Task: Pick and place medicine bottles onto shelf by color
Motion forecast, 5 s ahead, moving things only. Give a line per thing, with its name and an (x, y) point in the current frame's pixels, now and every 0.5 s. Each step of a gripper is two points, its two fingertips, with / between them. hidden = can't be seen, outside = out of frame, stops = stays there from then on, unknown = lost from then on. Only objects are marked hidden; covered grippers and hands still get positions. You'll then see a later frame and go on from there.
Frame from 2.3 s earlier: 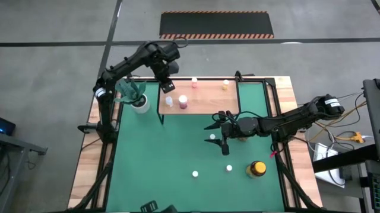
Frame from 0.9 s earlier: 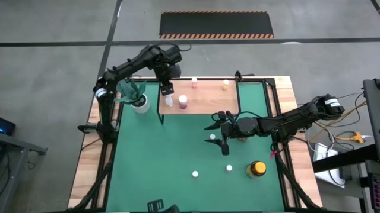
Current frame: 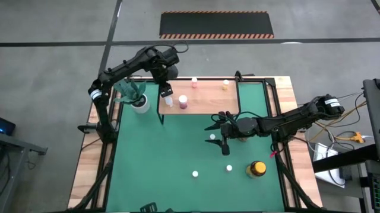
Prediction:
white medicine bottle: hidden hidden (172, 83) (185, 88) (192, 106) (200, 124) (201, 126) (201, 127) stops
robot's left gripper: (164, 86)/(166, 91) (167, 88)/(168, 93) (170, 81)/(171, 85) (185, 85)/(186, 91) (192, 116)/(191, 123) (201, 121)/(201, 127) (202, 123)/(201, 129) (202, 123)/(201, 131) (197, 123)/(196, 134) (193, 124)/(192, 135) (200, 123)/(199, 133)
robot's right gripper: (205, 140)/(204, 130) (205, 140)/(204, 130) (205, 140)/(204, 130) (203, 136)/(203, 126) (205, 130)/(205, 119) (202, 133)/(202, 122) (198, 133)/(198, 125) (197, 133)/(197, 126) stops

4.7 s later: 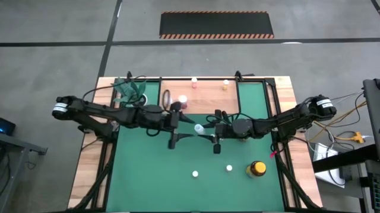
white medicine bottle: (199, 130) (199, 130) (200, 130) (193, 120) (184, 105) (175, 93) (169, 85) (169, 87) stops
robot's left gripper: (195, 124)/(194, 135) (199, 122)/(199, 133) (200, 125)/(200, 133) (200, 126)/(200, 132) (190, 113)/(191, 119) (172, 78)/(174, 83) (167, 84)/(170, 87) (167, 85)/(170, 88) (167, 86)/(171, 90) (166, 84)/(171, 89) (168, 88)/(172, 95)
robot's right gripper: (198, 134)/(198, 128) (198, 134)/(198, 128) (198, 134)/(198, 128) (198, 135)/(198, 127) (204, 135)/(205, 124) (207, 135)/(208, 124) (207, 135)/(208, 125) (208, 135)/(209, 125) (208, 135)/(209, 125) (208, 135)/(209, 125) (208, 140)/(209, 131)

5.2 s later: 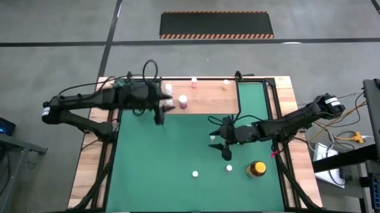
robot's left gripper: (173, 98)/(175, 107) (178, 138)/(177, 148) (176, 147)/(174, 157) (175, 145)/(172, 155) (171, 141)/(169, 152) (171, 141)/(169, 152) (171, 141)/(168, 151) (161, 131)/(161, 142) (156, 128)/(155, 139) stops
robot's right gripper: (208, 145)/(209, 135) (210, 148)/(211, 138) (218, 153)/(218, 143) (228, 167)/(228, 157) (229, 175)/(229, 166) (228, 173)/(229, 165) (228, 171)/(229, 167) (220, 163)/(221, 159) (201, 134)/(203, 130) (200, 106)/(202, 101) (196, 96)/(197, 92)

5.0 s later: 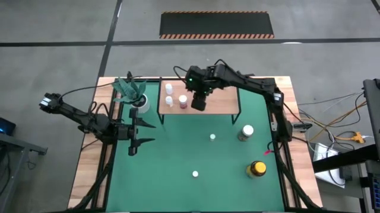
robot's right gripper: (196, 97)/(197, 92) (196, 93)/(197, 89) (195, 94)/(196, 90) (194, 95)/(196, 90) (194, 94)/(195, 89) (199, 99)/(200, 95) (202, 132)/(201, 128) (209, 142)/(209, 138) (214, 143)/(218, 136) (209, 138)/(216, 133) (207, 139)/(213, 134)

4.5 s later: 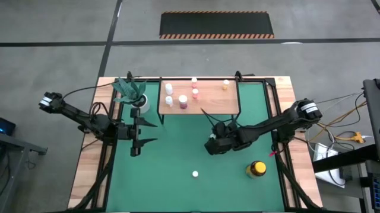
small yellow bottle with white cap: (212, 138) hidden hidden hidden (204, 143) (199, 128) (198, 113) (197, 110) (197, 107) stops
robot's right gripper: (209, 138)/(216, 133) (207, 139)/(213, 134) (209, 138)/(212, 135) (210, 144)/(212, 140) (205, 145)/(206, 141) (197, 127)/(198, 122) (197, 113)/(198, 109) (196, 109)/(198, 105) (195, 107)/(197, 103) (194, 106)/(196, 102) (194, 105)/(197, 100)

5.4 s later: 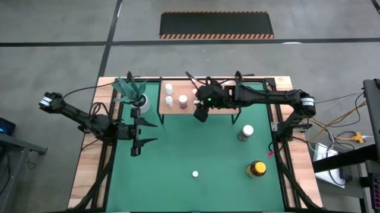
large brown bottle with white cap: (245, 133) (245, 133) (245, 133) (245, 133) hidden hidden hidden (223, 140) (221, 131) (216, 117) (212, 102)
robot's right gripper: (195, 103)/(199, 97) (212, 114)/(215, 108) (235, 124)/(243, 118) (246, 131)/(256, 124) (242, 135)/(253, 129) (243, 134)/(250, 130) (243, 140)/(248, 135) (230, 146)/(230, 137) (218, 133)/(215, 124) (217, 116)/(214, 107) (217, 103)/(215, 94)

